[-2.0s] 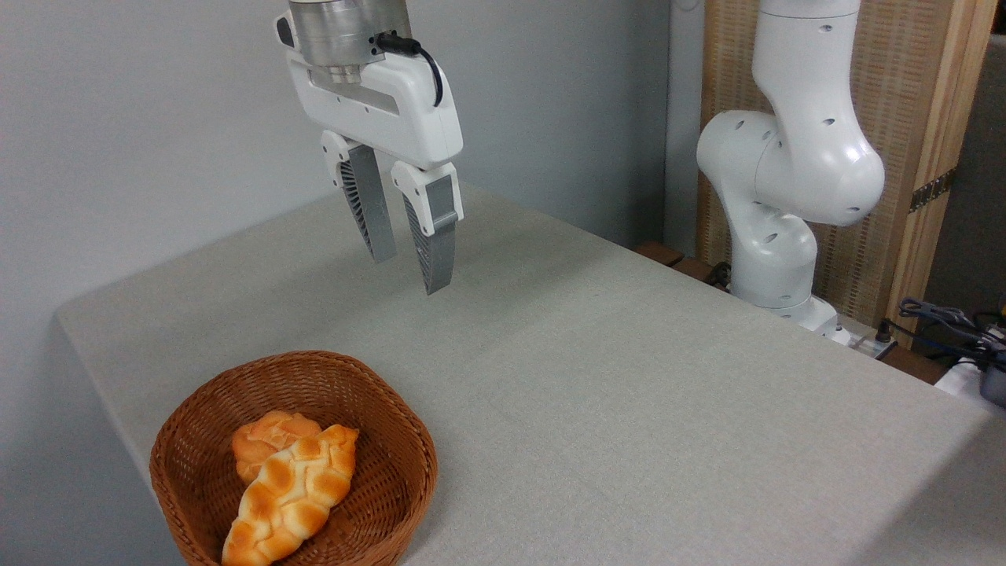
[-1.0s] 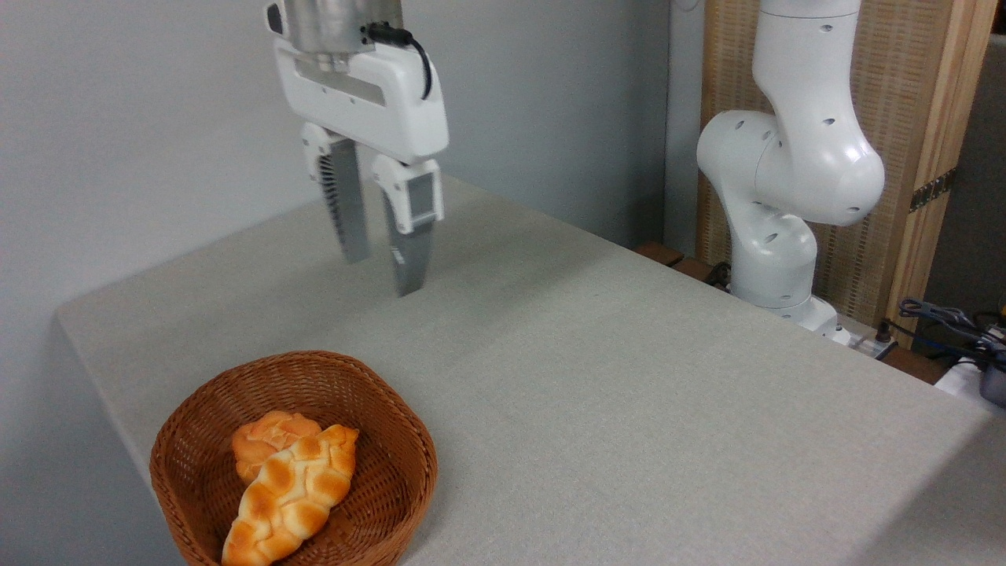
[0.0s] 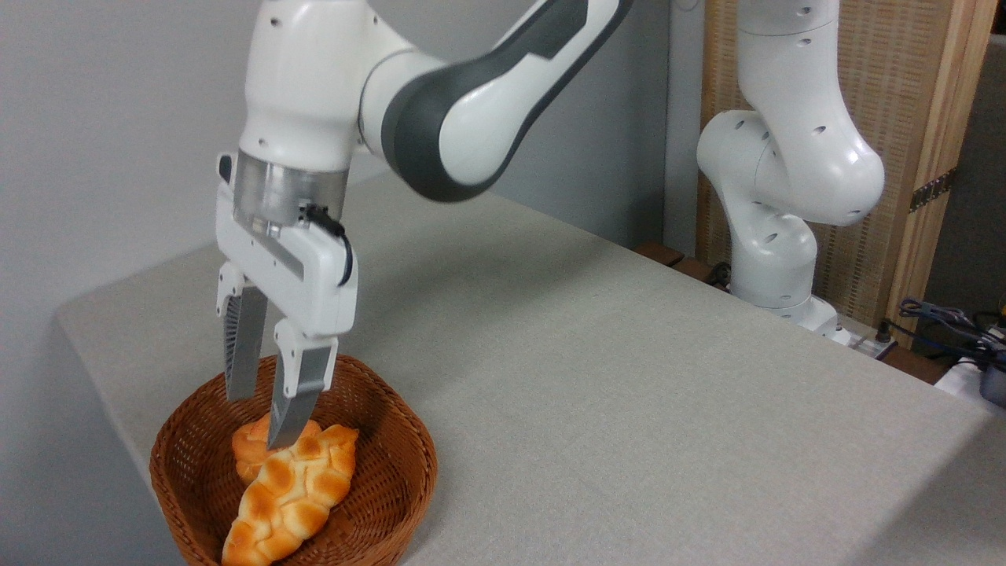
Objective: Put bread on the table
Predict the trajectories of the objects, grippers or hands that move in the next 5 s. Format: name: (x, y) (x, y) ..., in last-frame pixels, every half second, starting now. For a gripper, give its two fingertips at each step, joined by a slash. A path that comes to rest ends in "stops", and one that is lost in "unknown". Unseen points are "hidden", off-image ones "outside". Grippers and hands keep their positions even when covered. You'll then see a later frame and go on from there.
long braided bread loaf: (291, 495) (291, 495) (291, 495) (291, 497) (291, 500) (291, 501) (291, 498) (289, 492) (294, 462) (306, 418) (360, 374)
gripper: (241, 399)/(280, 447) (256, 439)/(296, 487) (262, 451)/(299, 500) (274, 462)/(311, 511) (283, 475)/(319, 521) (285, 477)/(318, 518) (287, 479)/(310, 506) (284, 472)/(302, 494) (289, 437)/(308, 459) (304, 388)/(322, 408) (355, 348)/(373, 366)

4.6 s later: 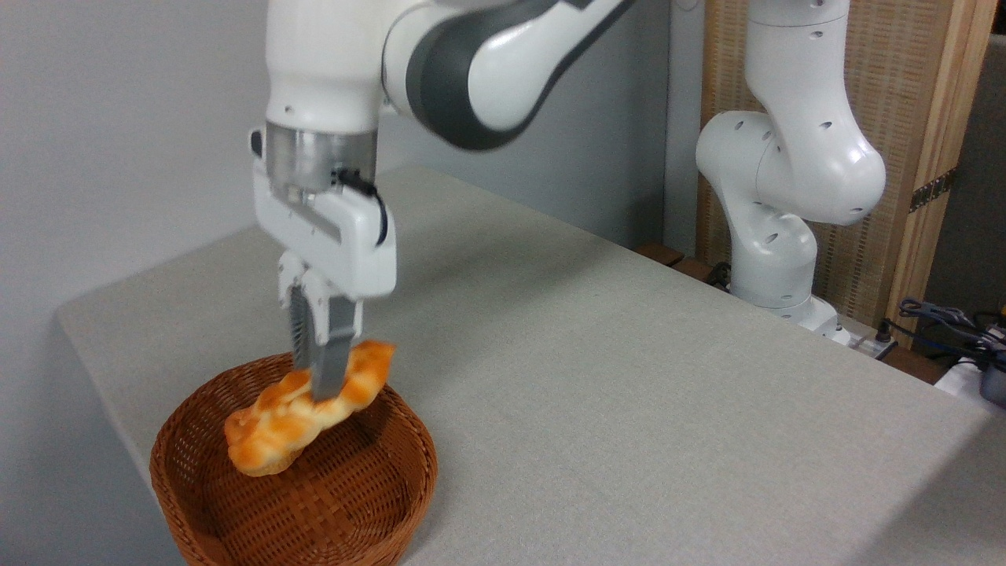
long braided bread loaf: (308, 409) (373, 366) (438, 322) (469, 322) (472, 336) stops
gripper: (307, 379)/(325, 398) (367, 341)/(384, 358) (428, 303)/(443, 319) (451, 288)/(472, 311) (423, 267)/(456, 299) (376, 241)/(422, 277) (340, 236)/(396, 271) (339, 246)/(396, 280) (358, 255)/(410, 288) stops

